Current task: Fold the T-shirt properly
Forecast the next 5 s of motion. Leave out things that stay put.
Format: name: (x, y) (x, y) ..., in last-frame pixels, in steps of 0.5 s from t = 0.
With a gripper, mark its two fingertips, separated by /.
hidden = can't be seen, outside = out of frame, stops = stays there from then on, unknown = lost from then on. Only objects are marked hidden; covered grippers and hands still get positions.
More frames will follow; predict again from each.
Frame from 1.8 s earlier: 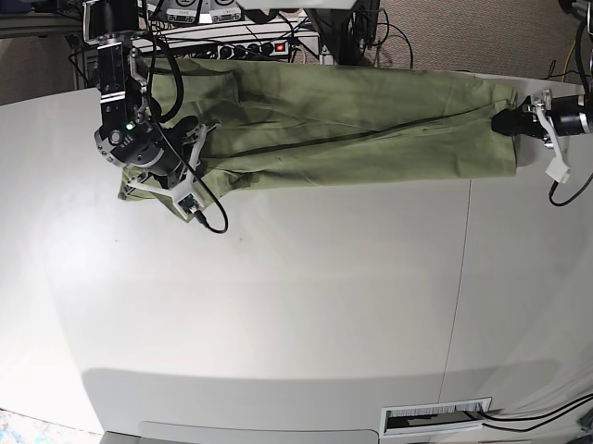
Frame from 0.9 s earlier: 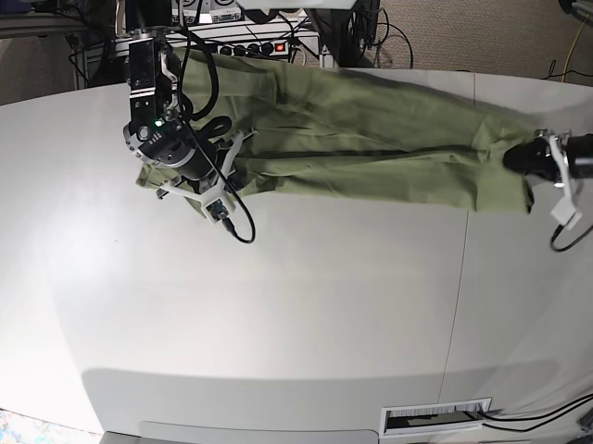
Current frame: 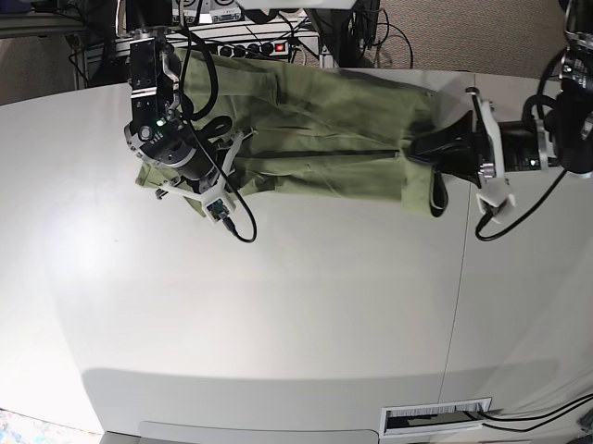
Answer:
robot's left gripper: (415, 159)/(414, 156) (382, 164)/(381, 161) (383, 158)/(376, 143) (382, 162)/(381, 161) (346, 133)/(345, 132) (364, 150)/(363, 149) stops
robot's right gripper: (231, 177)/(230, 178) (230, 176)/(230, 176) (231, 176)/(230, 177) (220, 181)/(220, 182) (177, 155)/(176, 156) (160, 130)/(143, 137) (131, 122)/(114, 126) (140, 119)/(125, 122) (172, 124)/(159, 127) (206, 126)/(193, 129) (202, 122)/(200, 123)

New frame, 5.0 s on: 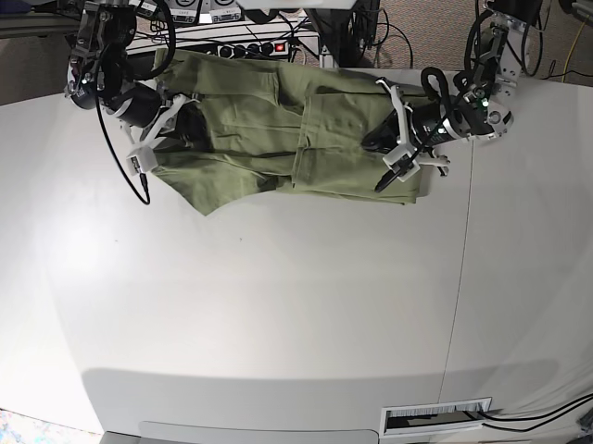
olive green T-shirt: (283, 131) (273, 139) (263, 146) (270, 152) (303, 158) (329, 166) (332, 166) (339, 166) (351, 166) (357, 164) (357, 164)
robot's left gripper: (365, 150)/(364, 149) (331, 145)/(331, 144) (294, 141)/(293, 140) (308, 146)/(307, 145) (303, 141)/(303, 140) (361, 169)/(360, 168) (411, 157)/(410, 156) (412, 147)/(411, 146) (386, 158)/(385, 157) (386, 158)/(385, 157) (390, 156)/(389, 155)
robot's right gripper: (202, 122)/(200, 123) (164, 143)/(162, 144) (160, 169)/(158, 169) (205, 181)/(204, 181) (305, 193)/(304, 194) (324, 195)/(323, 196) (325, 203)/(324, 204) (352, 202)/(350, 203) (383, 165)/(382, 167) (408, 149)/(403, 158) (347, 205)/(340, 213)

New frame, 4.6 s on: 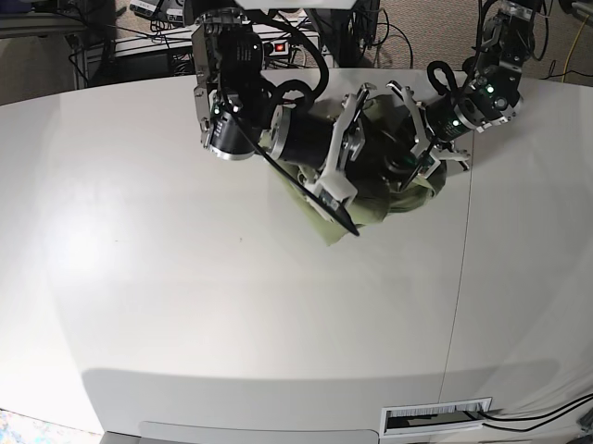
olive green T-shirt: (357, 164) (357, 164) (357, 164) (357, 165) (357, 165) (355, 164) (353, 163) (358, 160) (366, 153) (373, 147) (376, 144)
robot's left gripper: (386, 158)/(385, 157) (391, 155)/(390, 154) (405, 148)/(400, 141) (402, 162)/(396, 155) (420, 173)/(414, 166) (470, 208)/(463, 202) (466, 206)/(460, 200) (466, 206)/(459, 200) (465, 207)/(459, 200) (465, 206)/(459, 200) (489, 215)/(482, 209)
robot's right gripper: (410, 151)/(404, 159) (319, 211)/(315, 215) (284, 207)/(284, 208) (352, 169)/(352, 170) (390, 125)/(389, 126) (368, 135)/(365, 141) (329, 119)/(317, 136) (330, 135)/(320, 150) (351, 124)/(350, 126) (373, 91)/(373, 92) (382, 82)/(381, 85)

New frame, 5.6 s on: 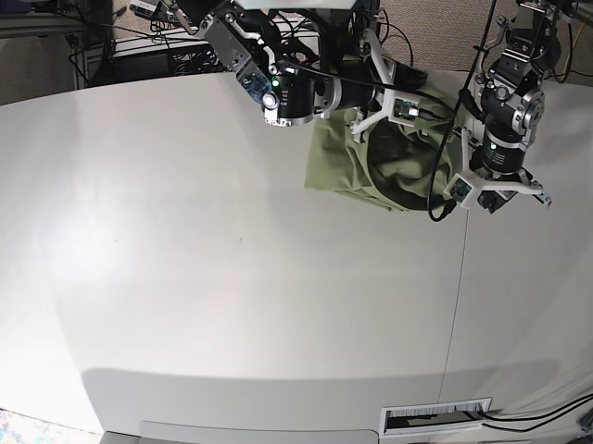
olive green T-shirt: (380, 140) (382, 139) (382, 139) (382, 139) (380, 142) (365, 160) (347, 175) (340, 176) (334, 178) stops
robot's left gripper: (491, 215)/(484, 210) (505, 215)/(499, 210) (507, 198)/(505, 197) (506, 186)/(505, 186) (506, 188)/(504, 187) (505, 189)/(503, 188) (504, 190)/(503, 190) (504, 191)/(502, 190) (502, 193)/(501, 192) (462, 174)/(460, 173) (389, 112)/(388, 111)
robot's right gripper: (412, 69)/(411, 72) (412, 101)/(409, 116) (395, 190)/(389, 204) (410, 196)/(404, 208) (395, 197)/(395, 198) (344, 228)/(343, 230) (280, 223)/(279, 224) (284, 236)/(279, 242) (234, 183)/(229, 187) (218, 148)/(218, 149) (244, 142)/(243, 143)

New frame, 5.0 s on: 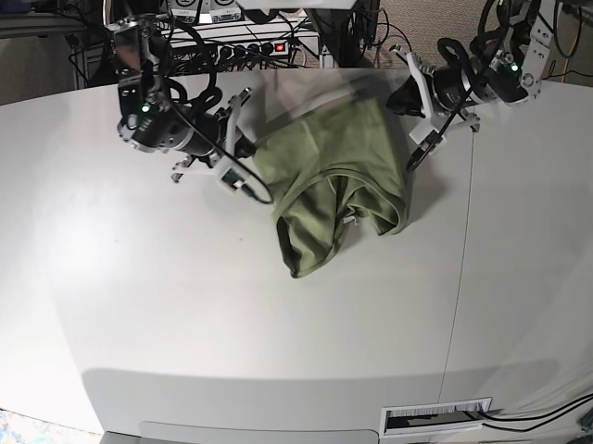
olive green T-shirt: (334, 179) (343, 182) (360, 189) (380, 197) (385, 197) (385, 197) (373, 196) (367, 197) stops
robot's left gripper: (389, 112)/(388, 111) (364, 90)/(363, 89) (367, 94)/(366, 93) (368, 96)/(367, 95) (371, 98)/(370, 97) (372, 100)/(371, 98) (371, 100)/(370, 98) (382, 105)/(380, 104) (434, 102)/(433, 101) (498, 76)/(496, 75) (501, 8)/(500, 7)
robot's right gripper: (244, 142)/(243, 143) (259, 146)/(259, 147) (292, 152)/(291, 152) (325, 196)/(324, 197) (311, 182)/(311, 182) (332, 193)/(331, 194) (334, 177)/(333, 177) (326, 195)/(326, 196) (235, 146)/(234, 147) (164, 78)/(164, 78) outside

